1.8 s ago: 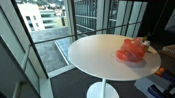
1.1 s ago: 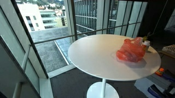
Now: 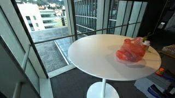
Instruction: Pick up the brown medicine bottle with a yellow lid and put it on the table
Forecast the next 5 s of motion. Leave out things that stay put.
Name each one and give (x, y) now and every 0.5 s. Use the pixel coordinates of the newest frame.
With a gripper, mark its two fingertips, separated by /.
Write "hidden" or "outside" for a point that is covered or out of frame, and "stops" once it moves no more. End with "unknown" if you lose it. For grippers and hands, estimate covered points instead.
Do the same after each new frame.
gripper: (162, 26)/(160, 29) (156, 29)/(154, 32) (151, 29)/(149, 33) (145, 36)/(143, 39) (140, 39)/(138, 42) (138, 37)/(136, 40) (137, 37)/(135, 40) (135, 40)/(134, 43) (133, 42)/(132, 45) (132, 43)/(130, 46) (130, 43)/(128, 46)

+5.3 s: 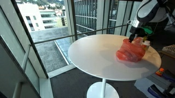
gripper: (129, 43)/(128, 46) (129, 44)/(128, 48) (129, 45)/(128, 49) (129, 46)/(128, 49) (129, 46)/(128, 49) (130, 44)/(128, 48) (131, 45)/(128, 48) (132, 46)/(127, 48) (134, 46)/(127, 48) (134, 46)/(127, 49) (133, 47)/(127, 49)

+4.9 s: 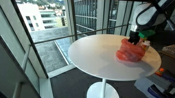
gripper: (134, 47)/(127, 49) (134, 47)/(126, 49) (135, 46)/(126, 48) (135, 46)/(125, 47) (134, 47)/(125, 47) (134, 47)/(125, 48) (134, 49)/(124, 49) (135, 50)/(125, 50) (135, 50)/(125, 51) (136, 51)/(126, 51) (134, 52)/(128, 53)

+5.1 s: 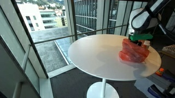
brown medicine bottle with yellow lid: hidden hidden (136, 44) (137, 40) (139, 33) (141, 31) (141, 33) (139, 36) (138, 40) (138, 37) (140, 33)
gripper: (134, 52)/(128, 53) (135, 50)/(129, 50) (137, 45)/(131, 46) (139, 41)/(133, 41) (141, 34)/(135, 34) (143, 31)/(137, 31) (143, 34)/(137, 34) (141, 37)/(135, 37) (140, 40)/(134, 41) (140, 38)/(134, 38) (142, 33)/(136, 34)

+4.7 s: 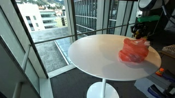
brown medicine bottle with yellow lid: (138, 35) (141, 32) (146, 33) (150, 35) (151, 40) (150, 43) (148, 44) (146, 45) (147, 47) (148, 48) (148, 49)
gripper: (140, 36)/(134, 36) (144, 32)/(138, 33) (150, 32)/(144, 32) (154, 36)/(148, 36) (155, 41)/(149, 41) (154, 43)/(148, 44) (151, 45)/(145, 45) (147, 46)/(142, 46) (148, 47)/(142, 48) (149, 48)/(144, 49) (151, 47)/(142, 48)

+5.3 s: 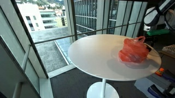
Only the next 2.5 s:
gripper: (152, 47)/(142, 48) (154, 43)/(144, 44) (156, 38)/(146, 40) (157, 33)/(148, 35) (155, 31)/(147, 33) (153, 29)/(145, 31)

